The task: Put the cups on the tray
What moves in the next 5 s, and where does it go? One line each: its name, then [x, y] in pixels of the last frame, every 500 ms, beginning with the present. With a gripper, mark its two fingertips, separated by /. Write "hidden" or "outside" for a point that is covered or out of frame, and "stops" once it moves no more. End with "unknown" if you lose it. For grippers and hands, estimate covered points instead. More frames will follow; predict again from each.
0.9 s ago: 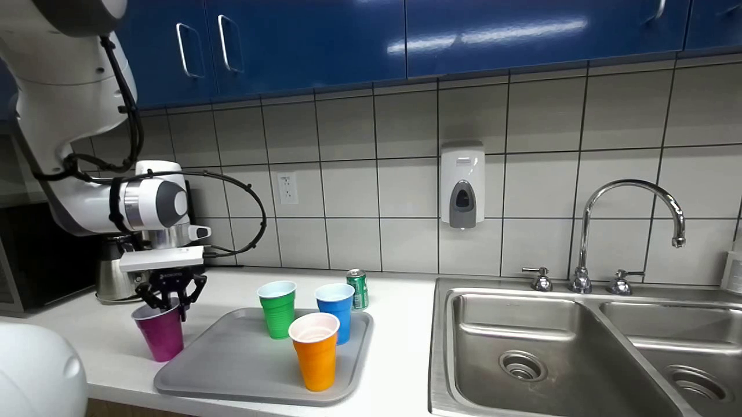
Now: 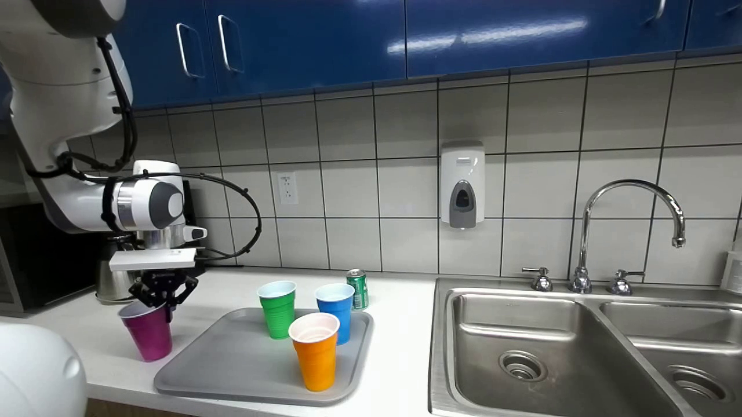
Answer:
purple plastic cup: [147, 330] [153, 311] [172, 306] [186, 312] [195, 325] [196, 329] [197, 335] stops
gripper: [169, 320]/[169, 320] [174, 304]/[173, 304] [194, 298]/[193, 298] [207, 305]/[206, 305] [216, 317]/[215, 317] [217, 321]/[216, 321] [217, 327]/[216, 327] [228, 330]/[205, 332] [240, 314]/[196, 319] [238, 297]/[194, 304] [241, 284]/[197, 293]

